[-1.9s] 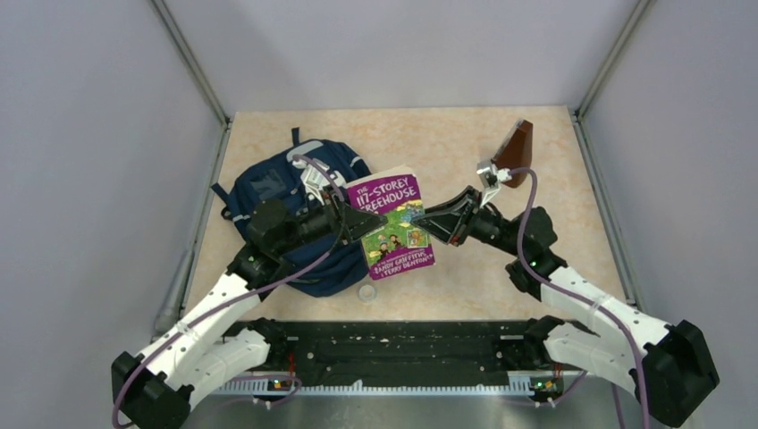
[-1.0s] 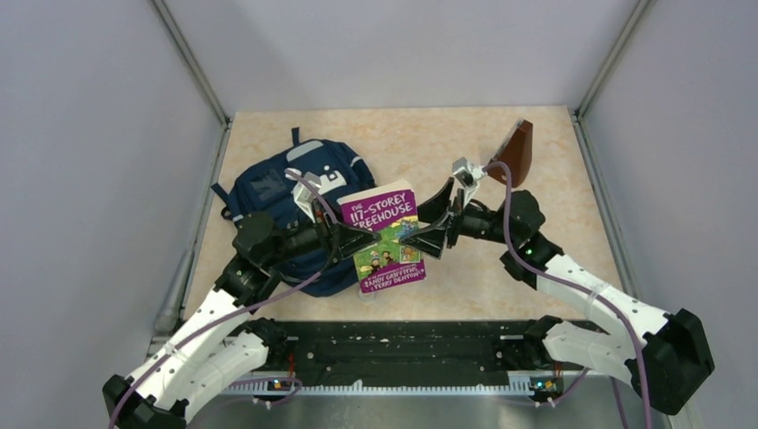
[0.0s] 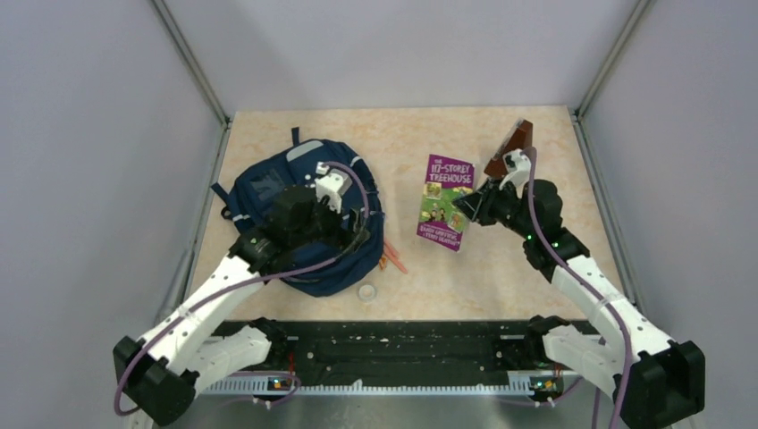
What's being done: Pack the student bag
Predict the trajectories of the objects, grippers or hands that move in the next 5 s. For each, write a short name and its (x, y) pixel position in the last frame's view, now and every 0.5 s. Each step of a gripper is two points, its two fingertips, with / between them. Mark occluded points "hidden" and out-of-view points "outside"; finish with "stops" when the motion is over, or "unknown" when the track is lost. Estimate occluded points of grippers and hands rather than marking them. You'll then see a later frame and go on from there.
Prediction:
purple paperback book: (445, 203) (450, 208) (452, 212) (446, 218) (399, 244) (349, 235) (326, 216) (314, 204) stops
robot's left gripper: (343, 221)/(367, 234) (330, 252)/(355, 263) (331, 254)/(346, 260) (331, 228)/(331, 228) (311, 197)/(311, 197) (314, 199)/(314, 199) stops
robot's right gripper: (454, 201)/(459, 200) (464, 207)/(469, 208) (463, 209)/(467, 209) (458, 213)/(462, 213) (408, 238)/(411, 238) (353, 232)/(356, 234) (335, 208)/(338, 210) (320, 197)/(325, 200) (332, 200)/(351, 203) (366, 201)/(388, 201) (358, 231)/(376, 229)

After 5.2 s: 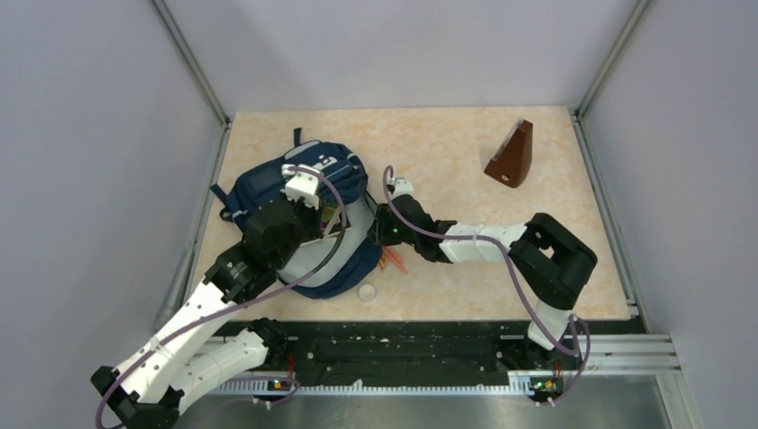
navy blue backpack: (306, 218) (325, 219) (346, 220) (346, 220) (345, 220) (346, 219) (349, 214) stops
small round white container: (367, 293) (382, 293) (399, 294) stops
orange pen: (384, 244) (407, 238) (432, 231) (432, 231) (432, 231) hidden hidden hidden hidden hidden hidden
orange pen: (391, 256) (409, 247) (429, 237) (429, 237) (429, 237) hidden (428, 236) stops
robot's left gripper: (324, 201)/(324, 201) (368, 213)/(368, 213) (403, 206)/(414, 212) (336, 230)/(367, 235) (309, 268)/(339, 262) (304, 275)/(333, 265) (317, 279)/(336, 273) (327, 275)/(334, 273) (327, 275)/(332, 274) (331, 274)/(331, 274) (339, 277)/(339, 277)
robot's right gripper: (369, 233)/(374, 232) (407, 218)/(407, 218) (436, 211)/(438, 211) (432, 208)/(459, 207) (406, 244)/(431, 240) (419, 242)/(420, 242) (428, 224)/(429, 224) stops

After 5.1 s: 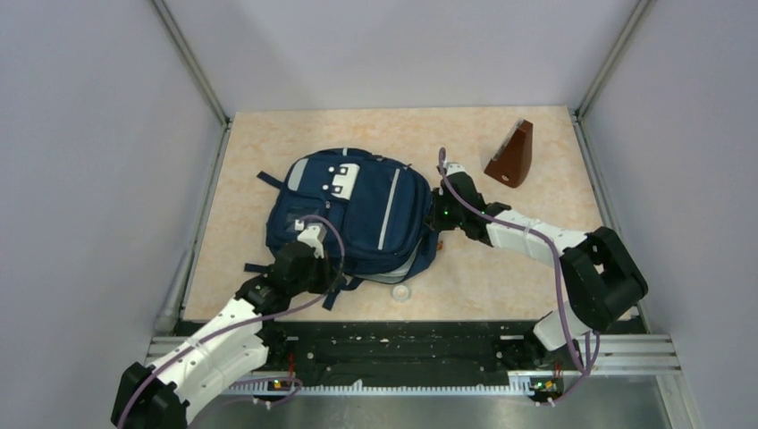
orange pen: (429, 236) (431, 234) hidden (435, 207) stops
robot's left gripper: (341, 278)/(341, 278) (350, 277)/(350, 277) (357, 277)/(357, 277) (362, 272)/(362, 272) (361, 273)/(361, 273) (361, 272)/(361, 272) (352, 266)/(360, 264) (326, 259)/(348, 252) (330, 266)/(353, 266) (332, 268)/(357, 273) (348, 270)/(354, 273)
robot's right gripper: (426, 220)/(426, 220) (425, 214)/(426, 214) (419, 213)/(442, 213) (382, 261)/(397, 245) (363, 292)/(371, 280) (359, 278)/(366, 273) (363, 273)/(365, 271) (364, 277)/(366, 276) (366, 286)/(368, 285) stops

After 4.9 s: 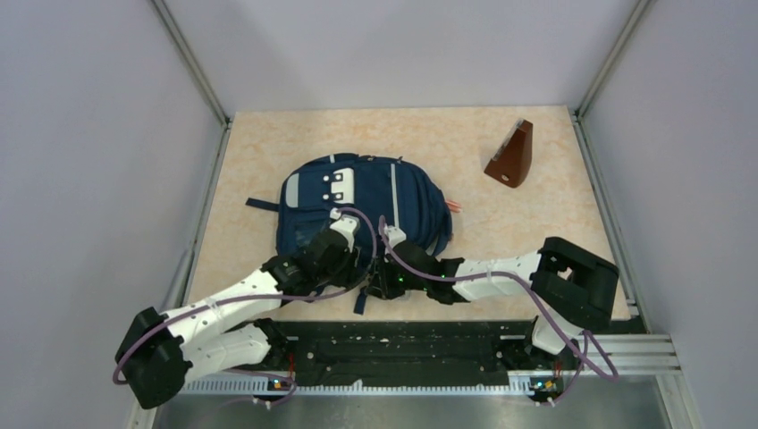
navy blue backpack: (362, 216) (364, 216) (361, 215) (349, 213) (333, 213) (333, 216) (333, 218) (333, 218) (331, 219) (327, 220) (322, 222)
robot's left gripper: (344, 269)/(356, 273) (354, 269)/(354, 269) (346, 265)/(346, 265) (329, 260)/(329, 260) (304, 253)/(304, 253) (293, 246)/(312, 242) (361, 240)/(378, 247) (396, 243)/(410, 253) (403, 249)/(405, 250) (402, 248)/(402, 248) (373, 256)/(373, 256)
robot's right gripper: (368, 290)/(369, 289) (377, 275)/(379, 274) (384, 263)/(385, 263) (397, 253)/(398, 253) (416, 240)/(417, 240) (419, 242)/(419, 242) (417, 245)/(417, 245) (417, 245)/(417, 245) (418, 246)/(419, 246) (422, 241)/(422, 241) (416, 235)/(417, 234)

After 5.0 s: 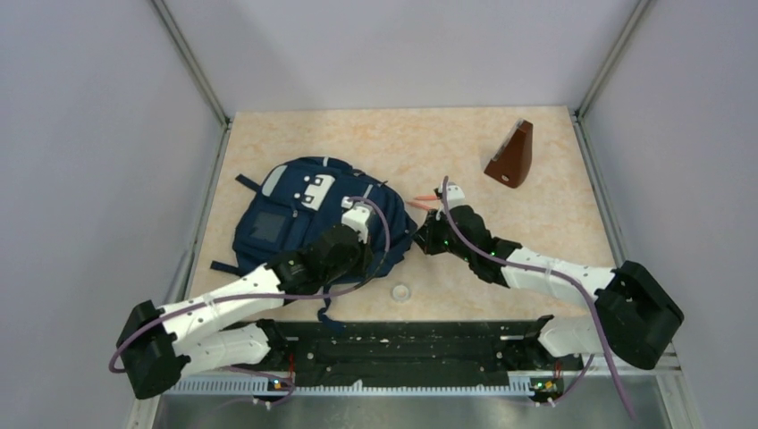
navy blue backpack: (322, 222) (311, 223) (310, 228) (313, 234) (314, 236) (314, 236) (314, 236) (308, 239) (303, 242) (296, 243) (291, 242)
robot's left gripper: (370, 255)/(370, 255) (335, 261)/(335, 261) (324, 250)/(345, 255) (365, 236)/(387, 243) (381, 237)/(392, 240) (386, 238)/(395, 241) (394, 242)/(399, 245) (392, 246)/(392, 246) (365, 253)/(365, 253) (336, 250)/(336, 250) (317, 246)/(317, 246)
robot's right gripper: (415, 234)/(416, 234) (404, 226)/(405, 226) (406, 235)/(406, 235) (404, 241)/(405, 241) (406, 243)/(406, 243) (407, 243)/(407, 243) (407, 243)/(407, 243) (407, 243)/(407, 243) (395, 237)/(395, 237) (383, 229)/(383, 228) (371, 216)/(371, 216)

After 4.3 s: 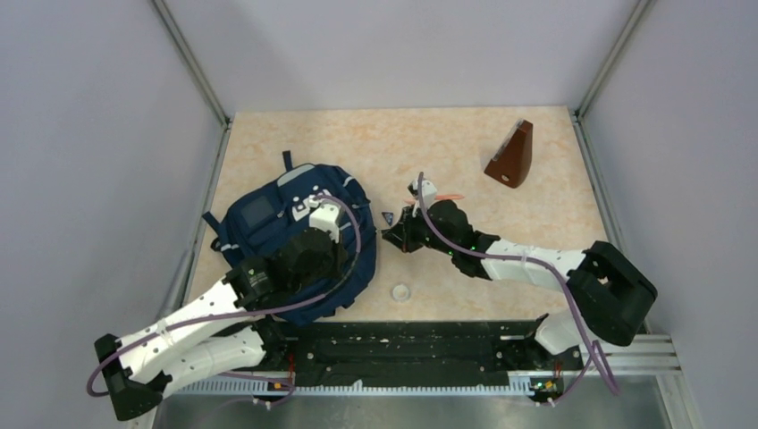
robot's left gripper: (344, 253)/(344, 253) (321, 245)/(321, 245) (315, 247)/(315, 247) (320, 242)/(335, 248) (328, 232)/(356, 239) (311, 224)/(339, 227) (298, 223)/(326, 227) stops
robot's right gripper: (386, 233)/(387, 233) (374, 219)/(375, 219) (364, 209)/(365, 209) (367, 210)/(380, 206) (392, 204)/(413, 198) (375, 250)/(388, 236) (357, 249)/(364, 231) (351, 249)/(354, 232) (350, 253)/(352, 239) (350, 253)/(351, 249) (354, 246)/(354, 246)

